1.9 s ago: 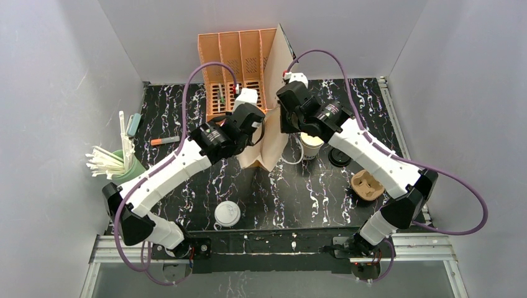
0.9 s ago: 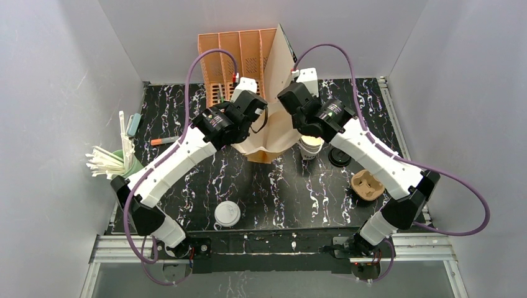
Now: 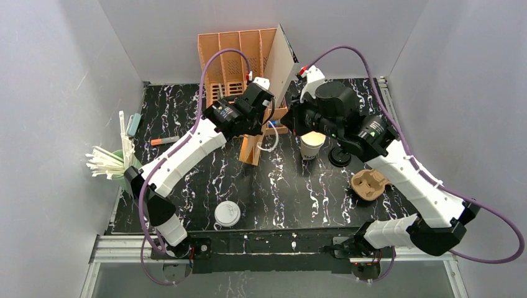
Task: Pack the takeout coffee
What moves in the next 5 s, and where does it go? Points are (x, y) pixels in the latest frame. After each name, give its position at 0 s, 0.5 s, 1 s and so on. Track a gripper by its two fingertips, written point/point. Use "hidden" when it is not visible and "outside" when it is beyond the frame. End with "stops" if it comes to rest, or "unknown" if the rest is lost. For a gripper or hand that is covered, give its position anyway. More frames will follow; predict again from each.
brown paper bag: (255, 138) (253, 138) (263, 137) (264, 136) (263, 136) (260, 136) (264, 137) (271, 137) (271, 136) (272, 134) (273, 127)
right gripper: (281, 121)/(291, 133) (271, 121)/(282, 132) (267, 126)/(273, 134) (269, 136)/(274, 146) (264, 145)/(269, 160) (264, 139)/(272, 151) (268, 128)/(273, 140) (268, 135)/(274, 150) (265, 147)/(273, 163) (267, 143)/(273, 158) (272, 131)/(274, 146)

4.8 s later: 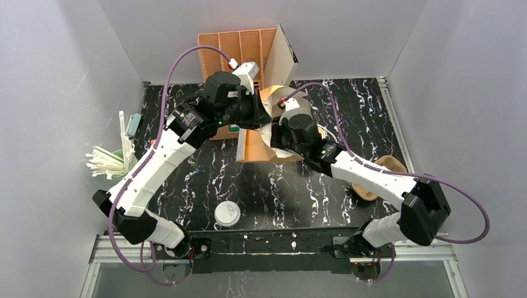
brown paper bag: (273, 128) (274, 126) (276, 125) (280, 124) (279, 126) (279, 129) (278, 138) (277, 145) (272, 143) (266, 146) (265, 145)
left gripper: (270, 122)/(267, 124) (269, 119)/(266, 122) (266, 119)/(263, 122) (260, 122)/(256, 124) (253, 125)/(249, 127) (253, 129)/(249, 130) (258, 132)/(255, 134) (262, 133)/(258, 134) (255, 131)/(252, 133) stops
right gripper: (272, 132)/(274, 147) (272, 128)/(275, 143) (271, 128)/(275, 143) (268, 132)/(274, 146) (263, 135)/(271, 149) (267, 135)/(275, 150) (271, 133)/(278, 149) (267, 130)/(275, 142) (279, 115)/(289, 131) (317, 113)/(331, 120) (331, 128)/(345, 138)

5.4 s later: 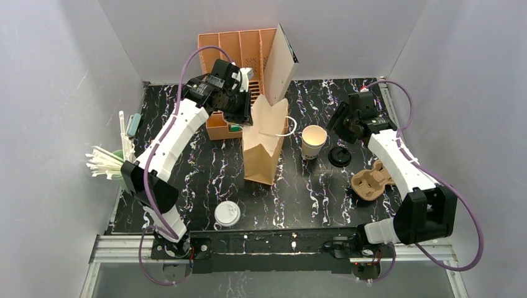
cardboard cup carrier: (378, 178) (378, 178) (378, 178) (378, 178) (378, 178) (377, 177) (358, 174) (340, 175) (328, 179) (324, 180) (322, 180)
left gripper: (252, 123)/(248, 125) (251, 115)/(243, 116) (253, 114)/(241, 116) (259, 125)/(244, 132) (282, 150)/(265, 158) (315, 183)/(298, 189) (309, 187)/(293, 194) (307, 192)/(293, 198) (305, 195)/(292, 201) (297, 196)/(287, 204) (293, 197)/(283, 205)
right gripper: (329, 128)/(343, 139) (324, 130)/(338, 140) (331, 136)/(345, 146) (355, 146)/(367, 161) (368, 155)/(379, 169) (370, 159)/(381, 171) (360, 159)/(370, 168) (342, 160)/(354, 170) (323, 165)/(337, 174) (317, 170)/(330, 175) (315, 171)/(329, 175)

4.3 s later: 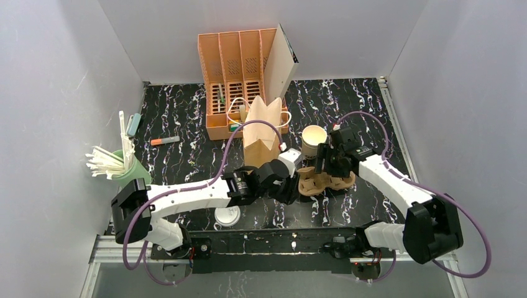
left gripper: (299, 196)/(288, 203) (294, 197)/(284, 205) (290, 197)/(280, 206) (303, 208)/(293, 218) (310, 199)/(301, 209) (301, 188)/(292, 197) (288, 187)/(280, 197) (277, 195)/(269, 205) (273, 204)/(265, 213) stops
right gripper: (317, 170)/(331, 175) (316, 171)/(329, 175) (314, 172)/(328, 175) (318, 172)/(330, 175) (322, 170)/(333, 175) (322, 169)/(333, 175) (316, 172)/(327, 177) (301, 179)/(312, 186) (293, 183)/(303, 191) stops

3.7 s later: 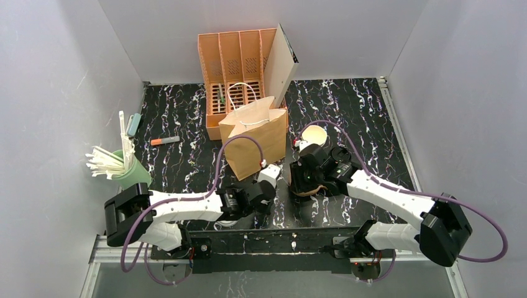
left gripper: (273, 204)/(265, 213) (273, 203)/(265, 212) (273, 202)/(265, 211) (273, 201)/(265, 210) (274, 200)/(264, 209) (274, 198)/(264, 208) (274, 197)/(264, 207) (274, 196)/(264, 206) stops

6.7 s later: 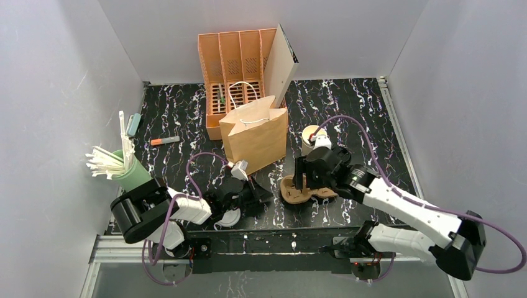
left gripper: (273, 194)/(261, 203) (274, 194)/(261, 203) (275, 191)/(261, 200) (275, 188)/(259, 198) (271, 185)/(257, 197) (268, 182)/(255, 196) (270, 181)/(256, 195) (269, 181)/(256, 195) (267, 182)/(255, 196) (271, 182)/(257, 196) (274, 182)/(260, 195)

